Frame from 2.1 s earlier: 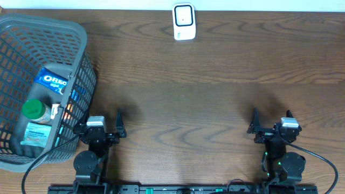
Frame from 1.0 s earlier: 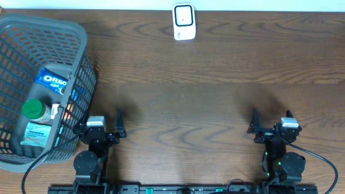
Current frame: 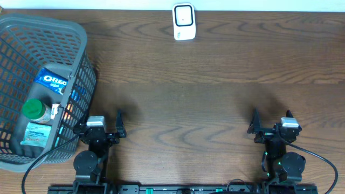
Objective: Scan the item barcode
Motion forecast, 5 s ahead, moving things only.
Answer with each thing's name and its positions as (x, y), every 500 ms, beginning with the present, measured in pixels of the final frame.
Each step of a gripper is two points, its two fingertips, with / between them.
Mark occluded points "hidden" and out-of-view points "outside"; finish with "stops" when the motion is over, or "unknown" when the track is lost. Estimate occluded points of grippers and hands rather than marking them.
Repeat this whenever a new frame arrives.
robot's left gripper: (89, 110)/(118, 110) (89, 110)/(118, 110) (94, 110)/(123, 112) (93, 104)/(124, 107) (92, 100)/(124, 102) (8, 87)/(49, 63) outside (9, 112)/(26, 86) (22, 122)/(36, 99) (26, 128)/(40, 105) (33, 126)/(43, 111)

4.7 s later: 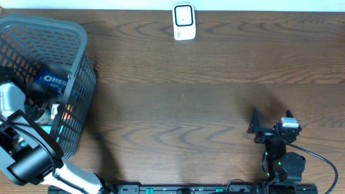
green-lidded jar: (36, 113) hidden hidden (155, 68) (181, 97) stops
robot's left gripper: (30, 129)/(44, 106) (29, 124)/(39, 108) (26, 54)/(42, 40) (171, 72)/(189, 75) (176, 95)/(190, 104) (171, 92)/(186, 107) (121, 48)/(156, 61) outside/(19, 64) (40, 105)/(49, 79) (56, 114)/(60, 90) (63, 119)/(65, 95)

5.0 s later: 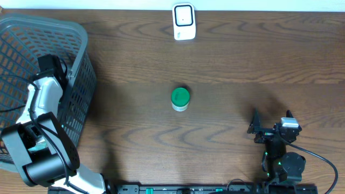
small orange and white packet: hidden hidden hidden (92, 54) (212, 104) (213, 105) stops
robot's left gripper: (63, 119)/(65, 95) (63, 117)/(65, 103) (27, 76)/(31, 62) (162, 50)/(174, 45) (207, 95)/(219, 98) (197, 84)/(221, 95) (29, 77)/(60, 52) (8, 124)/(18, 93) (35, 127)/(41, 104) (41, 141)/(46, 122) (42, 147)/(43, 138)

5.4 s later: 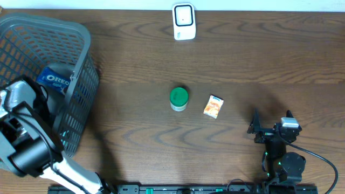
green-lidded jar: (179, 99) (179, 99) (179, 99) (179, 99) (173, 97) stops
teal wipes pack: (44, 138) (30, 93) (124, 62) (194, 86) (199, 98) stops
grey plastic basket: (43, 92) (43, 92) (43, 92) (43, 92) (43, 92) (43, 92) (43, 92) (44, 89) (45, 86) stops
robot's left gripper: (48, 150)/(49, 145) (17, 90)/(17, 81) (120, 60)/(125, 55) (206, 82)/(212, 82) (189, 90)/(213, 94) (157, 46)/(192, 51) (17, 80)/(36, 51) (52, 87)/(64, 65) (54, 89)/(65, 68) (62, 89)/(66, 83) (23, 70)/(24, 69)

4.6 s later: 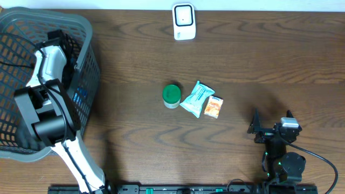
blue Oreo pack: (63, 86) (60, 91) (58, 94) (58, 94) (54, 91) (43, 82) (90, 72) (137, 79) (148, 88) (151, 90) (151, 90)
robot's left gripper: (62, 91)/(64, 87) (5, 74)/(11, 58) (33, 96)/(47, 75) (48, 101)/(61, 83) (58, 99)/(59, 96) (45, 91)/(45, 89) (80, 58)/(82, 57) (138, 75)/(140, 75) (145, 83)/(151, 83) (106, 22)/(144, 18) outside/(37, 3)

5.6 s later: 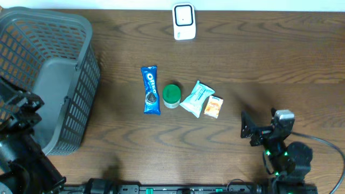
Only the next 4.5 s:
small orange and white packet: (213, 107) (213, 107) (213, 107) (213, 107) (213, 107) (213, 108) (213, 107) (205, 92) (184, 71) (182, 79)
robot's right gripper: (244, 111)/(270, 108) (195, 83)/(221, 76) (171, 63)/(196, 57) (198, 80)/(221, 96) (199, 96)/(225, 94) (205, 111)/(219, 93) (210, 113)/(214, 107) (204, 95)/(209, 90) (180, 69)/(183, 60) (181, 87)/(179, 73)

